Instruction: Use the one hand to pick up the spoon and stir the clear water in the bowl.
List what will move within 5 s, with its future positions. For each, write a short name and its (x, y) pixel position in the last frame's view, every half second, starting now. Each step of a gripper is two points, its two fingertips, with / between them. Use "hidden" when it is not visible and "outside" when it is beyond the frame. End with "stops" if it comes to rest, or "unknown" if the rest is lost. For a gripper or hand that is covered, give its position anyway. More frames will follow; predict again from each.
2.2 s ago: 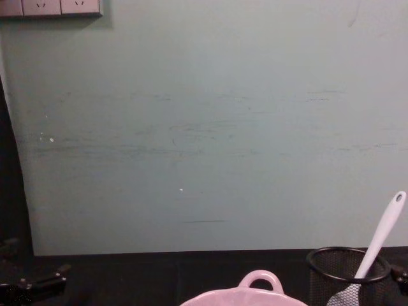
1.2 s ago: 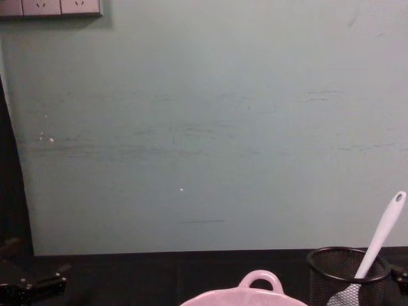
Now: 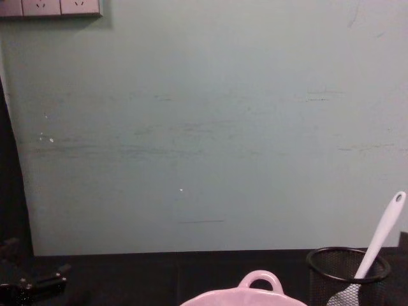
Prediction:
white silicone spatula: (367, 264) (367, 264) (367, 264) (366, 261) (360, 228) (351, 184) (348, 169) (348, 168) (320, 158) (271, 202) (245, 235)
robot's right gripper: (402, 240)/outside (367, 206)/(394, 228) (364, 199)/(382, 220) (369, 207)/(378, 214) (365, 170)/(370, 171) (344, 123)/(349, 122) (336, 108)/(341, 107) (337, 109)/(342, 108) (320, 96)/(325, 95) (252, 138)/(257, 136) (225, 195)/(230, 192)

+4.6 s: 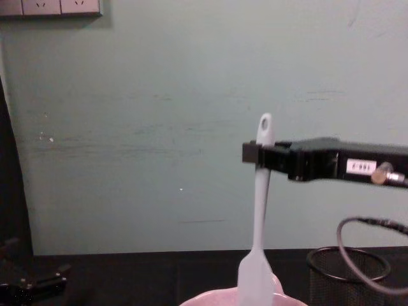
white silicone spatula: (260, 214) (241, 240) (221, 265) (267, 252) (245, 267) (227, 272) (242, 259) (261, 259) (228, 267) (236, 259) (271, 252)
robot's right gripper: (247, 151)/(252, 150) (221, 200)/(226, 197) (210, 202)/(215, 199) (257, 192)/(262, 190) (244, 208)/(249, 205) (205, 203)/(210, 200) (240, 195)/(245, 193) (258, 196)/(263, 194) (212, 201)/(218, 199) (221, 200)/(226, 199) (269, 189)/(274, 187)

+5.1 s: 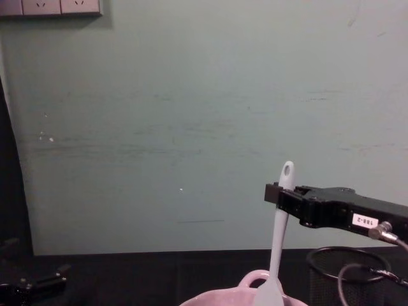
white silicone spatula: (277, 251) (228, 279) (246, 264) (269, 251) (268, 264) (216, 279) (224, 270) (270, 258) (243, 279) (251, 269) (260, 260)
robot's right gripper: (269, 191)/(274, 189) (216, 210)/(221, 208) (206, 206)/(212, 203) (259, 192)/(264, 190) (254, 201)/(259, 198) (201, 210)/(207, 207) (210, 207)/(215, 204) (257, 198)/(262, 196) (224, 213)/(230, 209) (193, 210)/(198, 207) (233, 199)/(239, 197)

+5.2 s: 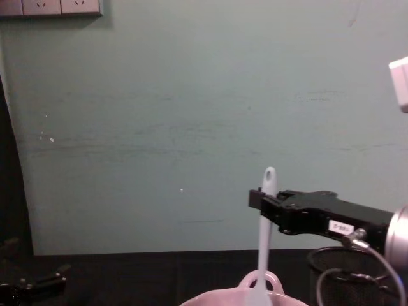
white silicone spatula: (263, 256) (259, 271) (225, 280) (220, 272) (251, 263) (246, 265) (236, 244) (280, 182) (333, 163) (353, 196) (353, 232)
robot's right gripper: (253, 197)/(259, 195) (252, 205)/(258, 202) (201, 218)/(207, 214) (194, 208)/(200, 205) (250, 197)/(256, 195) (227, 206)/(232, 204) (210, 189)/(215, 187) (269, 113)/(274, 112) (331, 90)/(336, 89) (347, 137)/(352, 136) (343, 182)/(348, 183)

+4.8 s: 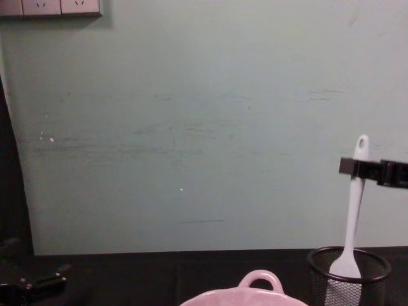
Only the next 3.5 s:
white silicone spatula: (352, 225) (354, 243) (360, 258) (367, 263) stops
robot's right gripper: (345, 164)/(350, 164) (344, 193)/(348, 194) (349, 208)/(363, 212) (354, 223)/(384, 229) (406, 238)/outside (395, 258)/outside (389, 269)/outside (389, 268)/outside

